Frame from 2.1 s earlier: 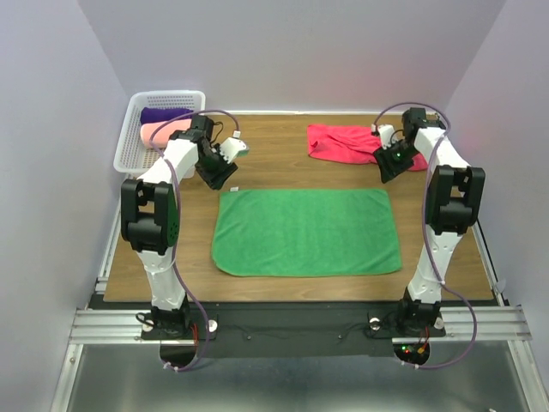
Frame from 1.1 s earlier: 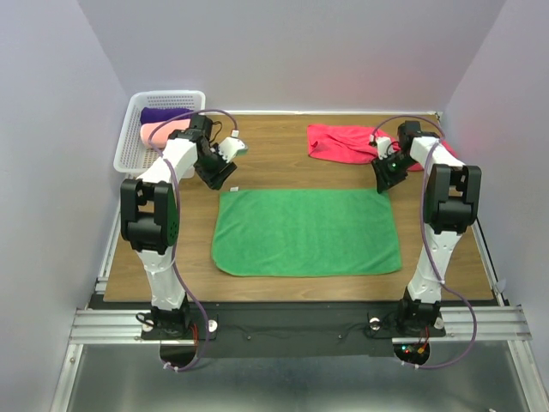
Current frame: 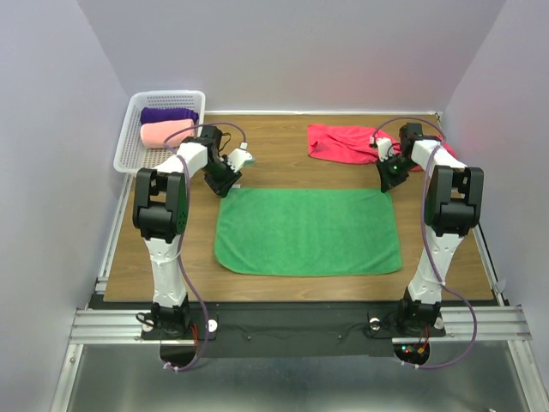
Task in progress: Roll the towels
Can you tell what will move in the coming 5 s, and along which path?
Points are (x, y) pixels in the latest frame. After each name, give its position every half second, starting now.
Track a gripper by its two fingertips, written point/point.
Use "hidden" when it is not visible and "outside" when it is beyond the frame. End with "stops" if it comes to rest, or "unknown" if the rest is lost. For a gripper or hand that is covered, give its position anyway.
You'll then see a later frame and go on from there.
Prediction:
green towel: (307, 233) (307, 233) (308, 228) (310, 220) (310, 210) stops
robot's left gripper: (223, 191)/(227, 196) (225, 184)/(230, 192) (226, 189)/(228, 193) (223, 175)/(223, 175) (216, 178)/(216, 178) (216, 172)/(220, 182) (232, 172)/(232, 184) (234, 170)/(232, 181) (236, 176)/(236, 180) (236, 176)/(236, 176) (234, 164)/(233, 171)
robot's right gripper: (382, 192)/(382, 192) (382, 192)/(382, 192) (382, 191)/(382, 191) (384, 174)/(384, 174) (392, 179)/(392, 179) (390, 182)/(390, 182) (390, 176)/(390, 176) (390, 176)/(390, 176) (389, 178)/(389, 178) (390, 176)/(390, 176) (391, 169)/(391, 169)

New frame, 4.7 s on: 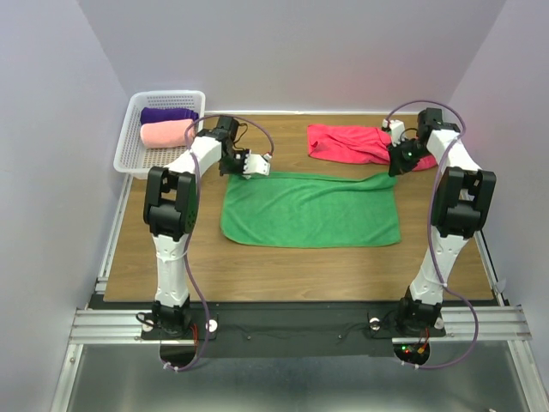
green towel: (310, 210) (310, 210) (311, 210) (311, 210) (310, 209) (309, 215) (309, 220) (309, 224) stops
robot's left gripper: (236, 173)/(236, 173) (232, 157)/(230, 172) (237, 167)/(233, 179) (237, 171)/(237, 171) (227, 165)/(227, 165) (221, 192)/(221, 192) (219, 210)/(219, 210) (216, 217)/(216, 217) (220, 225)/(220, 225) (221, 222)/(219, 232) (247, 218)/(245, 227)
robot's right gripper: (390, 174)/(390, 174) (392, 169)/(392, 169) (390, 172)/(390, 172) (390, 173)/(390, 173) (394, 172)/(394, 172) (395, 182)/(395, 182) (396, 200)/(396, 200) (396, 206)/(396, 206) (395, 220)/(395, 220) (395, 231)/(400, 222) (391, 210)/(394, 206)

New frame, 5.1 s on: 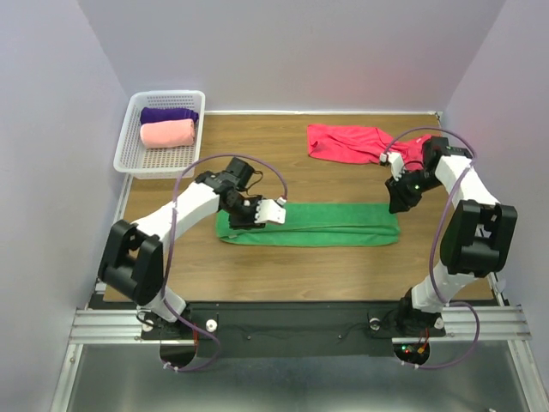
robot's left gripper: (252, 220)/(251, 229) (280, 221)/(279, 231) (291, 219)/(291, 229) (286, 214)/(286, 224) (280, 222)/(280, 230) (247, 229)/(248, 233) (229, 230)/(229, 239) (233, 233)/(233, 236) (240, 238)/(240, 238) (229, 236)/(229, 244) (210, 195)/(214, 202)
robot's right gripper: (389, 212)/(392, 209) (380, 224)/(383, 222) (378, 226)/(381, 223) (381, 227)/(381, 227) (386, 251)/(388, 245) (377, 218)/(379, 214) (374, 224)/(377, 222) (376, 225)/(378, 222) (377, 226)/(380, 224) (379, 228)/(382, 226) (371, 226)/(373, 223)

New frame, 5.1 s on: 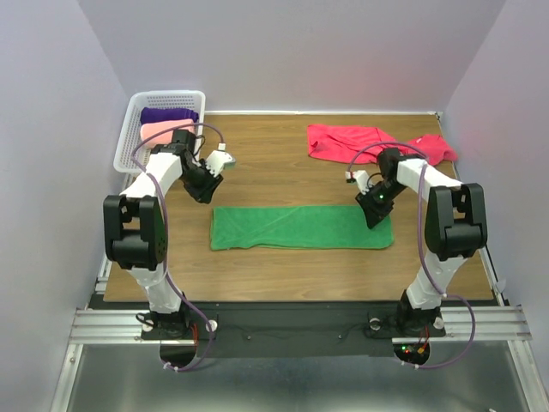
robot's left gripper: (207, 196)/(212, 202) (215, 208)/(221, 213) (214, 214)/(221, 219) (211, 214)/(219, 218) (219, 216)/(219, 217) (210, 213)/(210, 213) (210, 203)/(210, 203) (202, 202)/(211, 205) (217, 194)/(235, 210) (228, 205)/(246, 216) (240, 154)/(259, 163)
robot's right gripper: (369, 227)/(371, 225) (370, 233)/(372, 231) (370, 233)/(372, 231) (371, 233)/(373, 231) (372, 233)/(374, 231) (373, 233)/(375, 231) (373, 233)/(375, 230) (372, 229)/(374, 226) (364, 204)/(365, 202) (370, 227)/(371, 226) (334, 254)/(335, 253)

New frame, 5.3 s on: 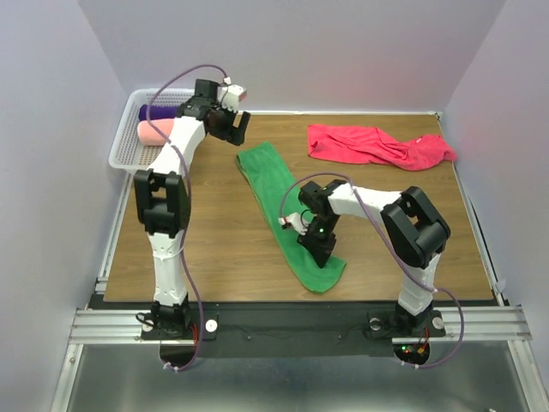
green towel: (290, 218) (268, 221) (268, 219) (268, 209) (268, 201) (270, 197) (271, 194) (272, 197) (272, 194) (272, 186) (272, 184)
robot's left gripper: (223, 132)/(244, 142) (204, 139)/(226, 149) (214, 170)/(228, 195) (227, 186)/(236, 214) (250, 225)/(249, 248) (274, 256)/(272, 274) (276, 261)/(276, 264) (277, 273)/(277, 273) (274, 228)/(274, 228) (275, 205)/(275, 205) (276, 196)/(276, 203)
robot's right gripper: (318, 268)/(319, 266) (269, 274)/(272, 269) (281, 221)/(286, 216) (273, 204)/(277, 201) (271, 178)/(279, 173) (279, 178)/(294, 168) (310, 164)/(326, 159) (317, 165)/(333, 160) (317, 168)/(333, 163) (319, 167)/(335, 162) (320, 175)/(335, 170)

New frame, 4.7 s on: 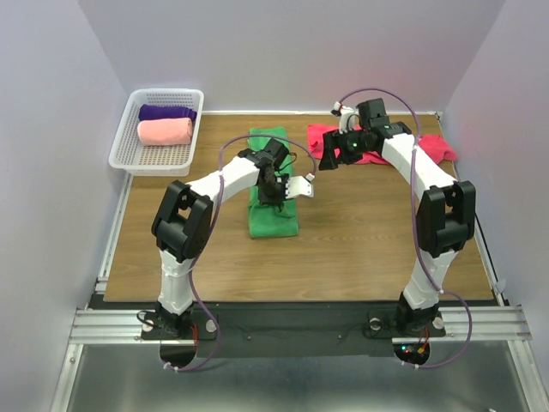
green towel: (272, 184) (272, 184) (272, 184) (272, 184) (275, 191) (280, 203) (281, 203) (281, 202) (281, 201) (279, 200) (277, 198)
robot's left gripper: (274, 204)/(274, 205) (268, 174)/(270, 186) (261, 212)/(263, 233) (267, 222)/(268, 243) (270, 230)/(270, 233) (278, 256)/(278, 257) (278, 255)/(278, 255) (278, 253)/(278, 253) (278, 252)/(278, 252) (274, 239)/(274, 245) (225, 173)/(234, 195)
robot's right gripper: (320, 168)/(335, 162) (320, 183)/(334, 178) (293, 208)/(299, 204) (290, 224)/(297, 221) (291, 211)/(305, 204) (328, 205)/(343, 187) (333, 243)/(339, 213) (295, 271)/(294, 241) (290, 263)/(292, 238) (291, 253)/(291, 252) (280, 244)/(281, 243)

